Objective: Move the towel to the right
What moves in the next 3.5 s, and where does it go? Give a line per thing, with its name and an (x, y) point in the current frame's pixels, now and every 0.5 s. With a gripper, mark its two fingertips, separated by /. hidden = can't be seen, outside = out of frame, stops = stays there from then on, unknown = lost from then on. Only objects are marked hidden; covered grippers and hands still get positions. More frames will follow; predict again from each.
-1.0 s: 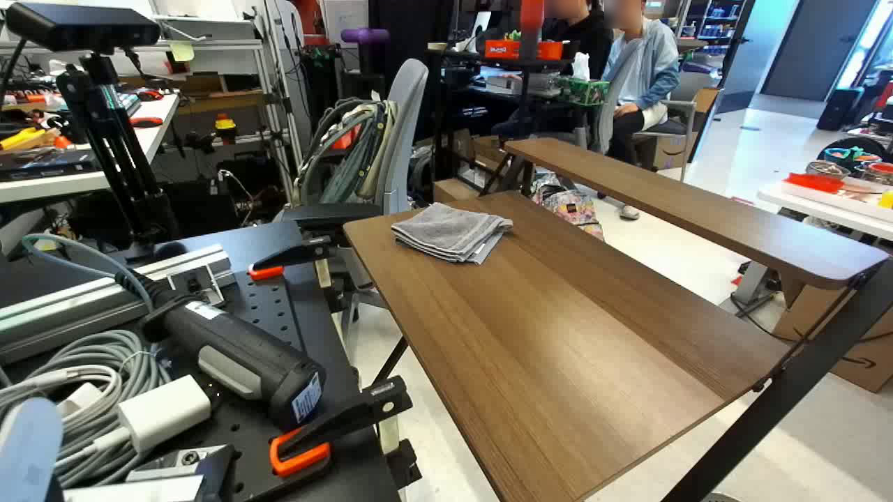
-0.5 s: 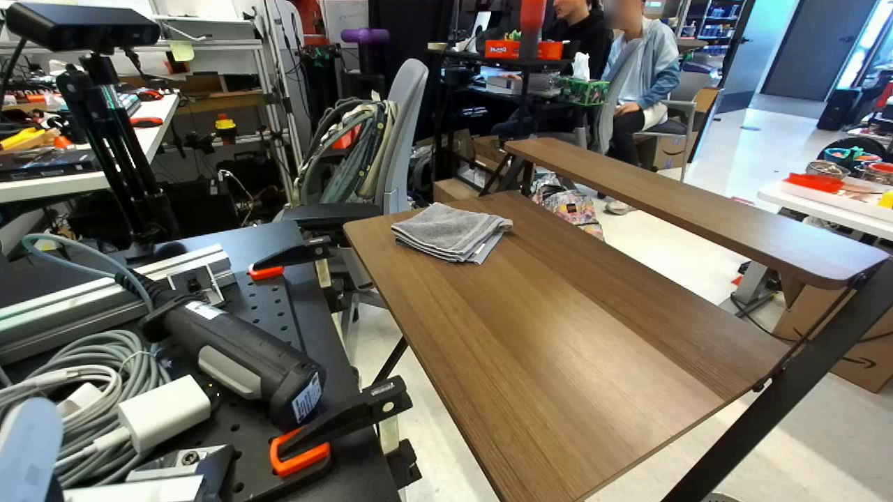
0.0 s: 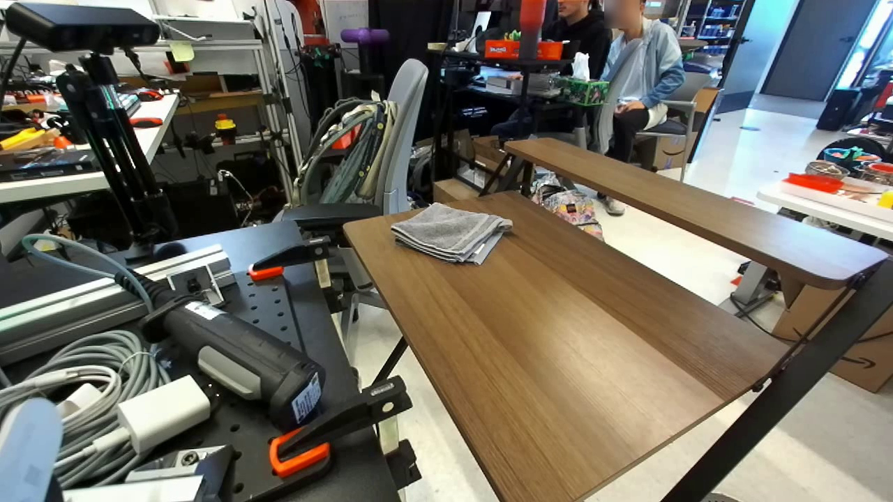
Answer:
folded gray towel: (451, 231) (451, 231) (451, 231) (451, 231) (451, 231) (456, 233) (473, 245) (514, 271)
gripper: outside (329, 82)/(333, 65) (406, 147)/(408, 122) (432, 201)/(434, 176) (446, 222)/(449, 198) (460, 238)/(463, 214) (478, 250)/(481, 225) (514, 275)/(520, 248)

